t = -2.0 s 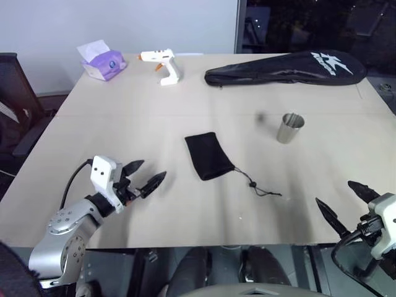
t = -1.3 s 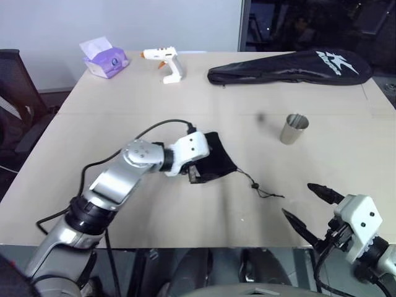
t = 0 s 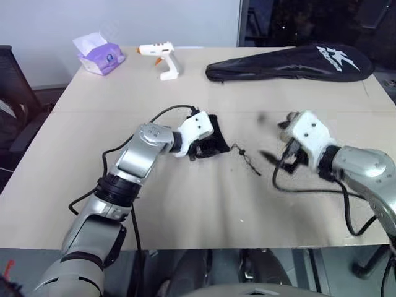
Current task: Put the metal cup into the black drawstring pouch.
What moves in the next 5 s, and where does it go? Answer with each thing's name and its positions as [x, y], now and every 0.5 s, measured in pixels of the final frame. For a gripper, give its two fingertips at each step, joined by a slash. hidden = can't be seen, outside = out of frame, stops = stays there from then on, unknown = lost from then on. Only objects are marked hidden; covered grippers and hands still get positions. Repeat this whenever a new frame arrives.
black drawstring pouch: [206, 136] [208, 134] [206, 132] [206, 132] [206, 129] [203, 122] [204, 120] [206, 119] [204, 121] stops
metal cup: [294, 127] [294, 127] [294, 127] [294, 127] [294, 127] [294, 127] hidden hidden hidden hidden [222, 142]
left gripper: [211, 139]/[218, 148] [214, 140]/[220, 147] [216, 136]/[221, 142] [216, 140]/[220, 145] [216, 139]/[218, 142] [214, 130]/[216, 133] [216, 125]/[218, 128] [220, 119]/[222, 122] [223, 122]/[224, 125] [225, 125]/[225, 128] [228, 129]/[228, 133]
right gripper: [259, 151]/[278, 124] [244, 173]/[262, 145] [259, 160]/[279, 135] [264, 139]/[286, 116] [249, 155]/[269, 129] [251, 156]/[271, 131] [267, 145]/[284, 125] [289, 131]/[301, 118] [263, 135]/[274, 123] [237, 139]/[248, 128] [210, 145]/[222, 134]

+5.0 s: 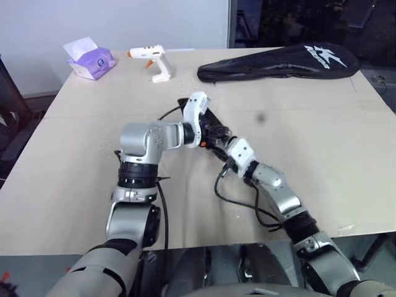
black drawstring pouch: [201, 121] [191, 105] [188, 122] [186, 129] [184, 131] [187, 128] [186, 101] [190, 107] [190, 119] [189, 127] [201, 135]
metal cup: [222, 142] [229, 125] [227, 132] [221, 128] [218, 130] [209, 139] hidden hidden hidden [197, 129] hidden
left gripper: [228, 129]/[228, 133] [217, 119]/[217, 123] [207, 126]/[207, 130] [204, 127]/[204, 130] [205, 126]/[205, 129] [209, 128]/[209, 132] [217, 113]/[218, 116] [217, 113]/[217, 116] [211, 114]/[211, 118] [204, 114]/[204, 118] [210, 116]/[215, 121]
right gripper: [210, 145]/[222, 134] [215, 127]/[226, 116] [213, 132]/[224, 123] [209, 128]/[217, 122] [205, 129]/[213, 124] [188, 144]/[203, 134] [194, 127]/[205, 116] [208, 129]/[220, 116] [216, 138]/[230, 122] [215, 144]/[231, 130] [237, 127]/[246, 119]

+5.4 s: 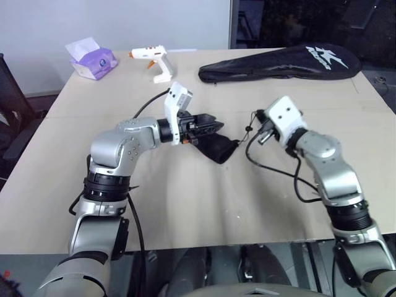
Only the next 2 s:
black drawstring pouch: [212, 142] [213, 144] [214, 144] [212, 143] [208, 134]
left gripper: [216, 118]/[224, 124] [229, 122]/[238, 131] [238, 131]/[243, 137] [229, 135]/[235, 140] [176, 129]/[191, 140]
right gripper: [255, 113]/[259, 110] [281, 109]/[284, 105] [306, 111]/[309, 107] [315, 125]/[322, 119] [295, 176]/[322, 161]

